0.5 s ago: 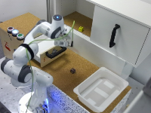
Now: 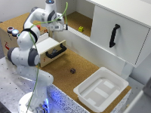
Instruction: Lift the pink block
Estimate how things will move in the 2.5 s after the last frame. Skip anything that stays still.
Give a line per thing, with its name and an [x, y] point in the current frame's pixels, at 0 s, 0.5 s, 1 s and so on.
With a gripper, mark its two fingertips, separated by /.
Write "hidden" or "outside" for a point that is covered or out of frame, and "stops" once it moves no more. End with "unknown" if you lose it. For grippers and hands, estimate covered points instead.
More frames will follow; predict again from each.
gripper: [58, 29]/[49, 29] [51, 21]/[42, 22] [46, 19]/[38, 21] [44, 20]/[37, 22] [45, 22]/[38, 24] [45, 23]/[38, 25]

